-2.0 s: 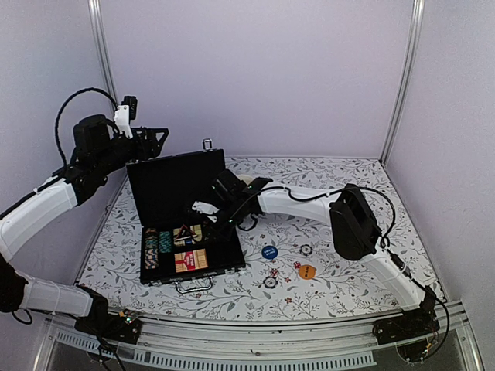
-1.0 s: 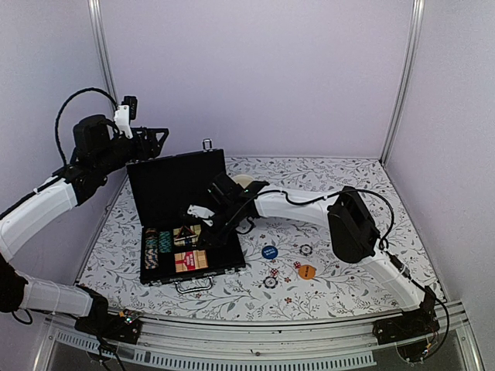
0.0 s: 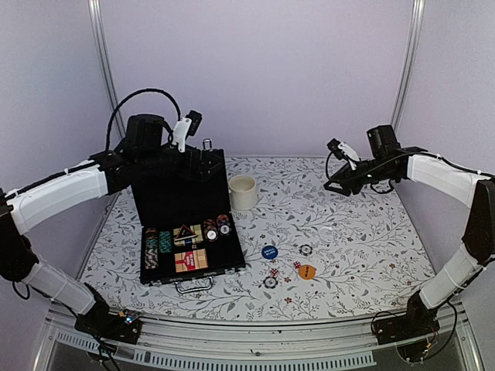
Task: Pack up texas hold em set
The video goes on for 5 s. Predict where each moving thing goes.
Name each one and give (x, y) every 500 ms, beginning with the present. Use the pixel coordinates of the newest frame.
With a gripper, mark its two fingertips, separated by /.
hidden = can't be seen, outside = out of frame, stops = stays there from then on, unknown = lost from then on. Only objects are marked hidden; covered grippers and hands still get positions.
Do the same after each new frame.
robot's left gripper: (200, 154)/(224, 162) (245, 182)/(270, 207) (266, 234)/(275, 242) (271, 259)/(280, 266) (273, 266)/(281, 273) (272, 270)/(275, 273) (269, 265)/(272, 268) (218, 236)/(221, 237) (183, 247)/(186, 249) (185, 245)/(189, 246) (192, 246)/(195, 247)
robot's right gripper: (324, 187)/(330, 180) (340, 180)/(346, 172) (338, 183)/(344, 175) (337, 183)/(343, 176) (337, 184)/(343, 177) (336, 186)/(342, 179) (336, 186)/(342, 179) (335, 189)/(340, 182) (333, 194)/(338, 187) (332, 195)/(337, 190) (331, 199)/(335, 193)

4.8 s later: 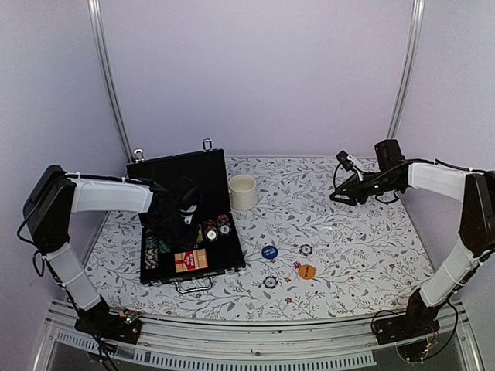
robot's left gripper: (189, 247)/(192, 247) (194, 246)/(197, 247) (191, 229)/(198, 230) (263, 229)/(269, 235) (302, 252)/(307, 259) (299, 258)/(304, 265) (294, 261)/(297, 266) (268, 250)/(270, 253) (191, 234)/(195, 235) (176, 244)/(180, 245) (180, 250)/(184, 250)

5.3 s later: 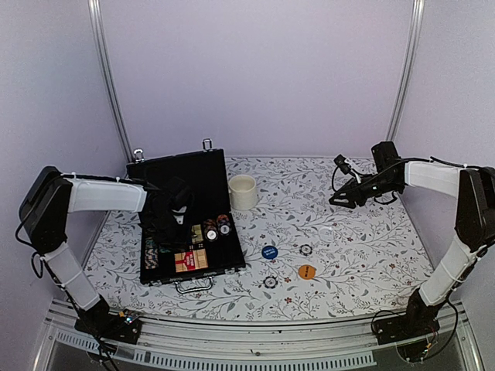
robot's left gripper: (182, 249)/(187, 249) (182, 249)/(189, 249) (181, 240)/(188, 240) (183, 247)/(188, 248) (178, 245)/(186, 246) (189, 246)/(196, 247) (189, 244)/(195, 245) (187, 241)/(194, 242) (209, 203)/(235, 217) (220, 164)/(248, 183) (240, 195)/(253, 209)
robot's right gripper: (330, 202)/(335, 197) (330, 202)/(335, 197) (330, 202)/(334, 198) (330, 202)/(334, 198) (329, 204)/(334, 200) (329, 204)/(334, 200) (329, 204)/(334, 200) (329, 204)/(334, 200) (330, 196)/(335, 191) (330, 155)/(342, 139) (313, 187)/(321, 175)

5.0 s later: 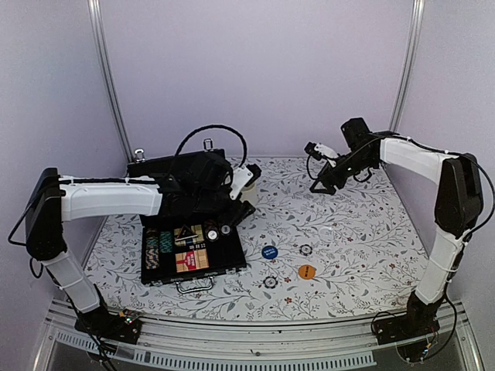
clear dealer button: (326, 234) (326, 234) (326, 234) (326, 234) (309, 234) (282, 233) hidden hidden hidden (191, 258) (191, 258)
robot's left gripper: (240, 196)/(253, 210) (238, 190)/(253, 207) (237, 190)/(253, 207) (237, 190)/(253, 207) (225, 188)/(242, 204) (166, 178)/(187, 182) (163, 181)/(183, 184) (164, 185)/(184, 187) (164, 185)/(185, 188) (170, 178)/(198, 183) (209, 174)/(237, 189)
robot's right gripper: (312, 190)/(320, 178) (317, 225)/(329, 206) (321, 242)/(332, 222) (324, 242)/(332, 227) (316, 243)/(322, 231) (254, 236)/(255, 220) (201, 262)/(201, 245) (193, 266)/(194, 249) (189, 267)/(191, 247) (213, 242)/(216, 219) (297, 202)/(305, 186)

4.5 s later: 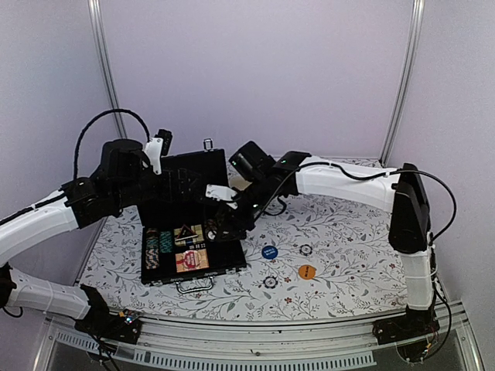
robot's left gripper: (173, 174)/(200, 179) (214, 171)/(241, 187) (266, 206)/(279, 218) (268, 236)/(280, 249) (264, 242)/(276, 255) (265, 243)/(276, 257) (267, 247)/(278, 260) (264, 249)/(276, 264) (266, 251)/(277, 265) stops
robot's right gripper: (218, 238)/(220, 216) (302, 202)/(310, 186) (331, 194)/(343, 179) (332, 194)/(343, 179) (332, 194)/(343, 179) (331, 194)/(343, 179) (331, 196)/(342, 181) (330, 198)/(341, 183) (330, 198)/(341, 184) (330, 201)/(340, 187) (329, 203)/(340, 189)

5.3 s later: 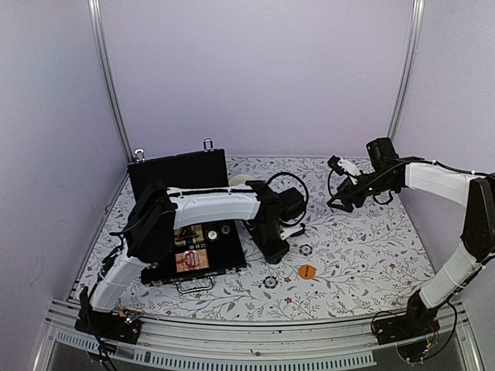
orange big blind button: (307, 272) (307, 272) (307, 272) (307, 272) (307, 272) (307, 272) (307, 272) (307, 272) (298, 268) (286, 263) (274, 259)
robot's left gripper: (268, 252)/(276, 262) (242, 234)/(251, 244) (189, 234)/(200, 241) (183, 224)/(195, 230) (181, 227)/(194, 234) (183, 224)/(199, 233) (218, 217)/(233, 228) (223, 220)/(238, 231) (222, 222)/(237, 233) (218, 222)/(234, 233) (223, 219)/(239, 231)
robot's right gripper: (329, 204)/(339, 190) (327, 206)/(337, 192) (324, 209)/(334, 194) (324, 210)/(334, 196) (322, 212)/(331, 198) (322, 212)/(331, 198) (321, 225)/(325, 210) (320, 270)/(318, 253) (313, 275)/(312, 263) (287, 256)/(287, 247) (296, 236)/(299, 224)

